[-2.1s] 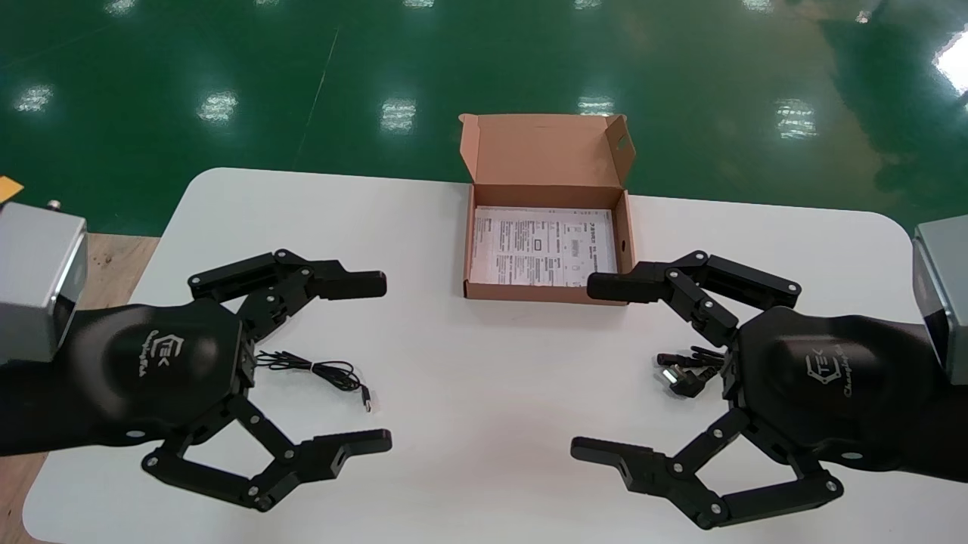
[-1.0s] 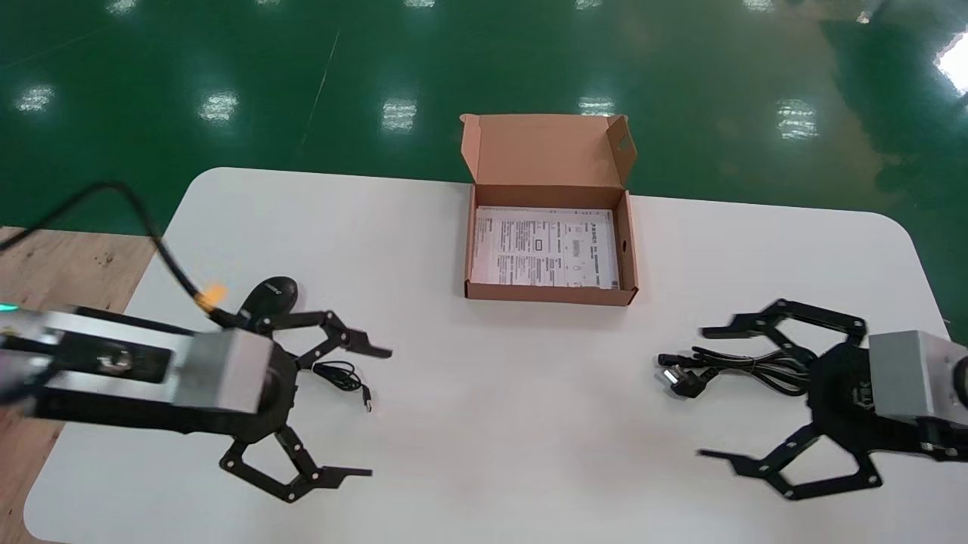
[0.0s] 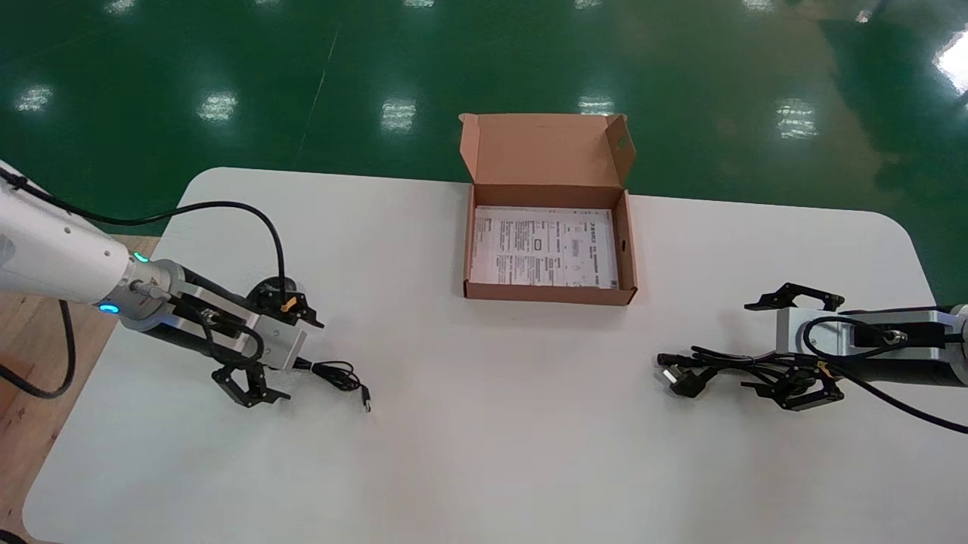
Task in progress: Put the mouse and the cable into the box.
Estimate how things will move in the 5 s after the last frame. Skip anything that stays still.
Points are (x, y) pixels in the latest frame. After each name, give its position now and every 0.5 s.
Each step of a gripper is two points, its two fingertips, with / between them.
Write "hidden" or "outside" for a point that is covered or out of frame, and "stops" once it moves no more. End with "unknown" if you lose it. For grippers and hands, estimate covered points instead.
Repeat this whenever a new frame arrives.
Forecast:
black wired mouse: (268, 304) (268, 304) (268, 304) (268, 301) (268, 299) hidden (256, 18) (347, 82) (438, 145) (529, 209) (538, 248)
black bundled power cable: (738, 370) (738, 370) (738, 369) (737, 350) (707, 309) (557, 175) (557, 222) (559, 224) stops
robot's left gripper: (286, 391)/(316, 338) (287, 387)/(316, 336) (295, 383)/(316, 346) (305, 372)/(313, 358) (307, 238)/(309, 232) outside outside outside (479, 15)/(481, 7) (571, 122)/(573, 116) (557, 213)/(558, 207)
robot's right gripper: (761, 371)/(763, 311) (758, 368)/(761, 311) (754, 360)/(756, 319) (751, 347)/(751, 331) (733, 250)/(734, 243) (590, 176)/(591, 170) (569, 212)/(569, 206) (579, 209)/(580, 201) (671, 147)/(679, 120) (828, 149)/(852, 90) (889, 166)/(922, 93)

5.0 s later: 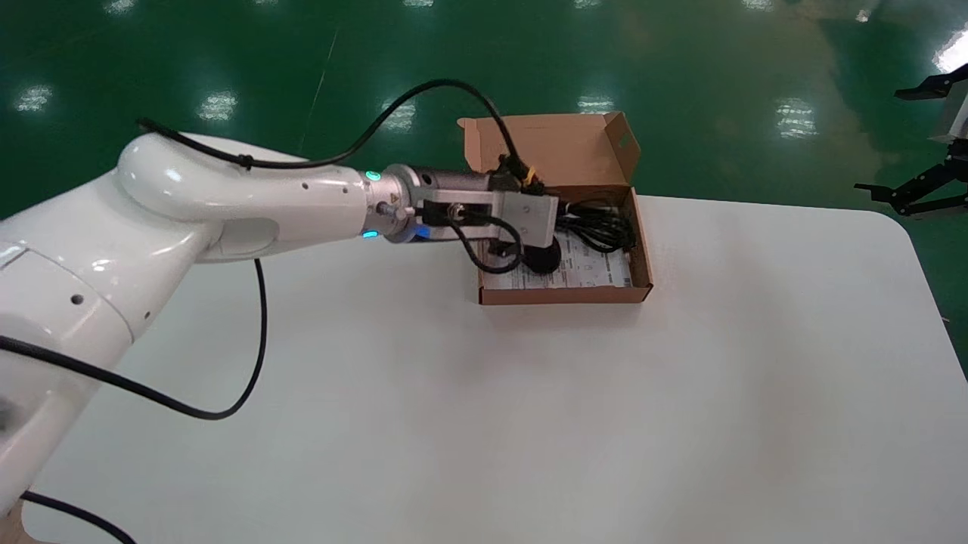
robot's left gripper: (557, 213)/(558, 207) (542, 237)/(543, 232) (535, 231)/(536, 226) (534, 239)/(536, 226) (544, 283)/(540, 245) (534, 307)/(515, 244) (484, 329)/(462, 247) (395, 411)/(388, 294) (361, 457)/(363, 323) (370, 445)/(369, 315) (372, 441)/(371, 313)
robot's right gripper: (889, 166)/(922, 93) outside outside outside (945, 181)/outside (790, 203)/(825, 127) (674, 268)/(701, 185) (602, 392)/(615, 279) (593, 435)/(601, 307) (595, 424)/(604, 300) (596, 421)/(605, 298)

